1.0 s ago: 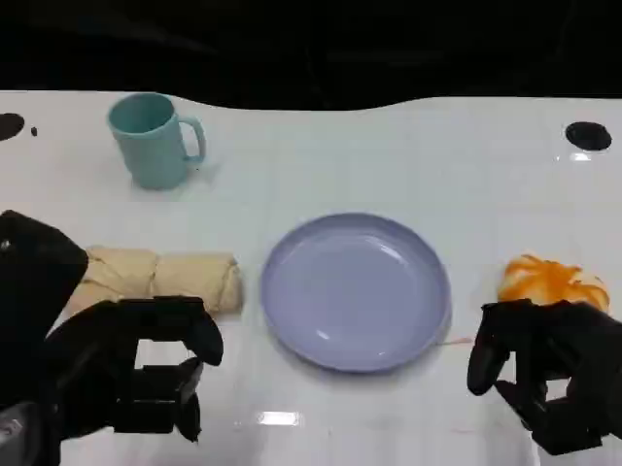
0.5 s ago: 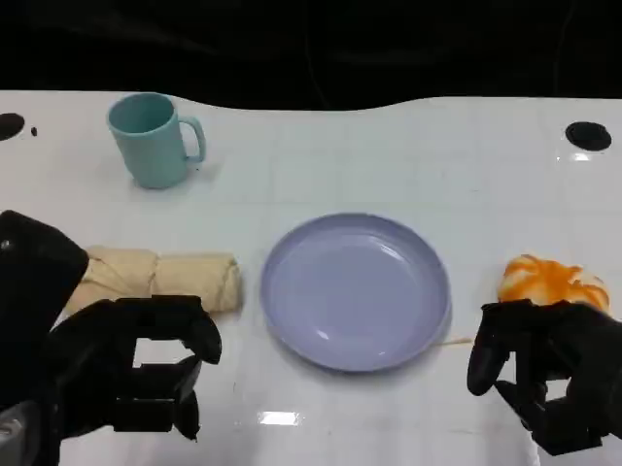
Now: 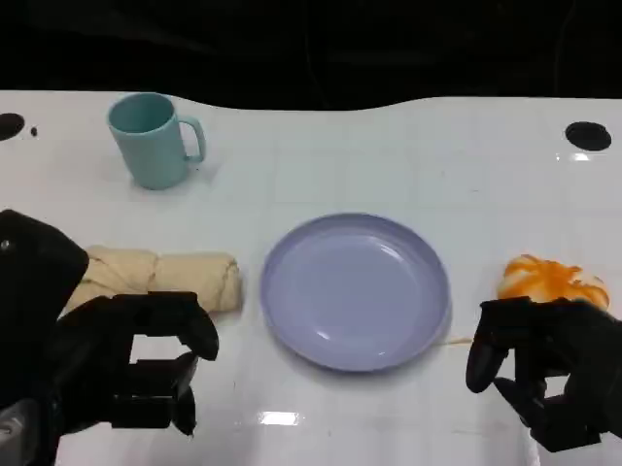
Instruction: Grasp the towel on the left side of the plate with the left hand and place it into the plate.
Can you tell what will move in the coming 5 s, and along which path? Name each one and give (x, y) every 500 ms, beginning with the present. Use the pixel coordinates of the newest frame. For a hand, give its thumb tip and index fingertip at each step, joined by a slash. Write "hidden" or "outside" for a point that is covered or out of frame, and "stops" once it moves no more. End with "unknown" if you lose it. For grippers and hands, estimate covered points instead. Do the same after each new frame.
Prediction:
rolled beige towel: (152, 282) (152, 282) (152, 282) (152, 282) (152, 280) (153, 277) (175, 267) (260, 251) (330, 247) (342, 294) (346, 277)
left black robot hand: (193, 353)/(212, 359) (200, 326)/(229, 307) (204, 330)/(215, 230) (190, 319)/(196, 211) (177, 310)/(190, 241) (177, 300)/(189, 246) (197, 290)/(215, 236) (277, 273)/(296, 219) (343, 267)/(364, 209) (354, 306)/(378, 228) (350, 297)/(386, 196)
right black robot hand: (494, 379)/(474, 391) (484, 373)/(464, 386) (478, 369)/(457, 382) (479, 371)/(459, 383) (478, 371)/(458, 384) (479, 373)/(459, 387) (480, 374)/(460, 388) (484, 376)/(464, 389) stops

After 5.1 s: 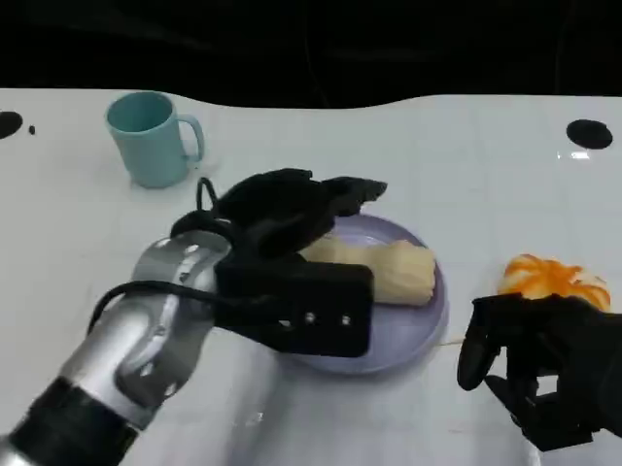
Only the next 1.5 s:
left black robot hand: (348, 293)/(387, 186) (289, 294)/(331, 239) (230, 295)/(276, 292) (212, 333)/(236, 335)

